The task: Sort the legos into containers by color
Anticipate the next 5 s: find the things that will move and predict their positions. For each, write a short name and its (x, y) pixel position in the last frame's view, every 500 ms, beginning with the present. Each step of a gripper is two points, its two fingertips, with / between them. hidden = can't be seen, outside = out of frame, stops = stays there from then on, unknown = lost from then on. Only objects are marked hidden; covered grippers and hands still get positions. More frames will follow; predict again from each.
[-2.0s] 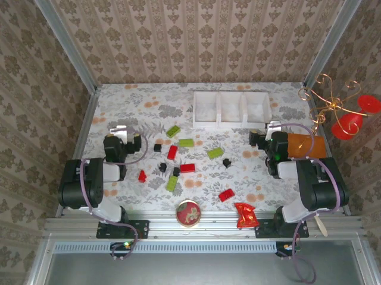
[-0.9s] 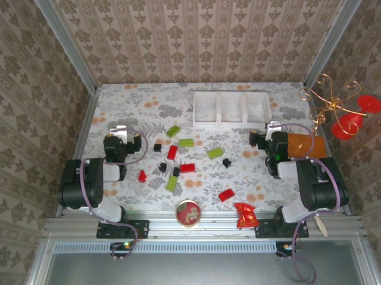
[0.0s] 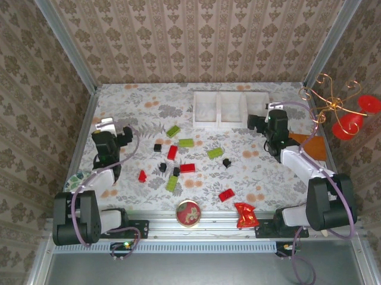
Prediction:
white three-compartment tray: (232, 109) (232, 109) (232, 109) (228, 110) (222, 115) (219, 119) stops
robot's left gripper: (103, 130)/(124, 125) (106, 131)/(126, 124) (108, 128)/(128, 121) (113, 126)/(132, 120) (128, 123)/(147, 120) (136, 128)/(156, 128) (140, 125)/(158, 127) (148, 124)/(162, 131) (159, 130)/(170, 138) (164, 131)/(174, 139) (167, 131)/(173, 136)
robot's right gripper: (254, 116)/(275, 118) (237, 113)/(257, 116) (238, 114)/(252, 116) (237, 119)/(244, 120) (233, 126)/(237, 126) (231, 130)/(235, 131) (227, 130)/(238, 131) (226, 122)/(243, 124) (231, 123)/(252, 126) (234, 122)/(256, 125) (234, 122)/(255, 125)

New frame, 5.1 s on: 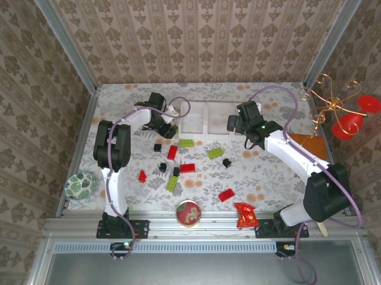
green lego brick: (173, 131) (172, 130) (170, 128) (159, 117) (175, 115) (192, 116) hidden (199, 128) stops
robot's left gripper: (167, 131)/(172, 135) (164, 132)/(170, 136) (164, 131)/(168, 134) (153, 123)/(158, 125) (173, 123)/(179, 124) (186, 121)/(191, 122) (186, 122)/(192, 123) (183, 121)/(195, 123) (170, 120)/(191, 121) (151, 134)/(172, 131) (143, 137)/(164, 132)
robot's right gripper: (234, 122)/(255, 125) (234, 122)/(255, 125) (234, 124)/(256, 127) (241, 124)/(263, 129) (241, 126)/(263, 131) (240, 130)/(262, 134) (229, 139)/(250, 141) (220, 148)/(241, 148) (211, 150)/(231, 148) (207, 152)/(224, 149) (206, 155)/(222, 152)

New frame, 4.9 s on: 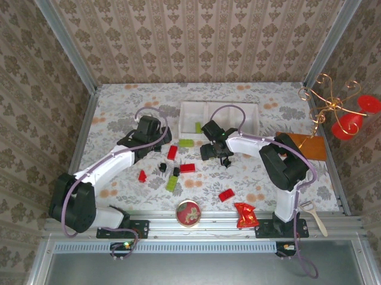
robot's left gripper: (145, 137)/(165, 132) (142, 138)/(162, 132) (141, 139)/(161, 132) (138, 139)/(157, 132) (136, 140)/(155, 132) (134, 140)/(154, 133) (135, 141)/(154, 133) (136, 141)/(155, 133) (141, 142)/(159, 139) (146, 146)/(162, 145) (148, 151)/(162, 150)
robot's right gripper: (206, 156)/(223, 152) (208, 156)/(220, 153) (207, 156)/(219, 153) (198, 136)/(211, 133) (185, 122)/(197, 118) (187, 120)/(199, 115) (186, 119)/(200, 114) (188, 120)/(206, 114) (207, 133)/(228, 130) (219, 137)/(241, 136) (226, 136)/(249, 137)

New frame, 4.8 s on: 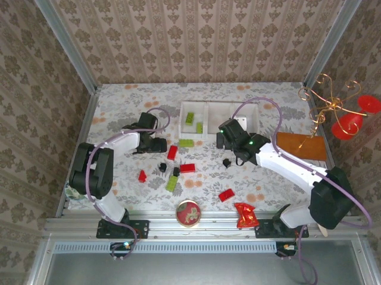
robot's left gripper: (147, 149)/(162, 148) (149, 150)/(162, 150) (152, 148)/(159, 148) (153, 148)/(159, 148) (157, 141)/(163, 141) (177, 130)/(183, 131) (201, 119)/(207, 121) (211, 116)/(217, 118) (214, 116)/(219, 119) (212, 115)/(223, 120) (192, 109)/(212, 117)
robot's right gripper: (223, 137)/(246, 138) (228, 137)/(251, 139) (228, 134)/(251, 136) (228, 133)/(251, 135) (230, 133)/(252, 136) (238, 135)/(260, 141) (246, 137)/(267, 145) (247, 137)/(268, 146) (246, 139)/(267, 147) (244, 144)/(265, 150) (233, 151)/(253, 154)

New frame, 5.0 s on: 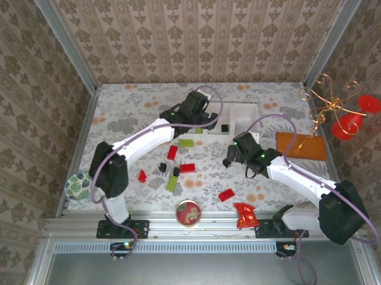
robot's left gripper: (193, 109)/(213, 117) (154, 128)/(176, 130) (137, 141)/(159, 137) (136, 144)/(156, 138) (137, 144)/(157, 137) (137, 144)/(156, 136) (137, 145)/(156, 137) (138, 145)/(156, 137) (138, 146)/(157, 138) (138, 147)/(157, 140) (144, 149)/(164, 147)
robot's right gripper: (233, 151)/(253, 154) (223, 158)/(239, 158) (220, 161)/(233, 160) (220, 164)/(231, 162) (222, 164)/(229, 163) (220, 153)/(225, 152) (212, 124)/(217, 124) (215, 122)/(220, 122) (215, 125)/(221, 125) (213, 126)/(221, 125) (213, 123)/(230, 124)

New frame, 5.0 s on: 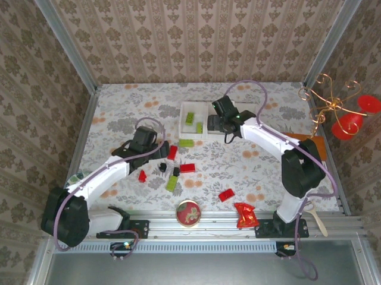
robot's left gripper: (144, 150)/(164, 147) (152, 160)/(168, 162) (155, 166)/(167, 168) (156, 168)/(167, 170) (160, 167)/(165, 168) (160, 167)/(165, 167) (160, 159)/(165, 160) (170, 139)/(175, 140) (198, 122)/(203, 123) (214, 116)/(218, 118) (217, 116)/(223, 118)
robot's right gripper: (213, 123)/(230, 124) (225, 139)/(246, 142) (228, 139)/(249, 143) (228, 139)/(250, 143) (229, 139)/(250, 143) (229, 139)/(251, 143) (229, 140)/(251, 144) (231, 140)/(252, 145) (238, 140)/(259, 146) stops

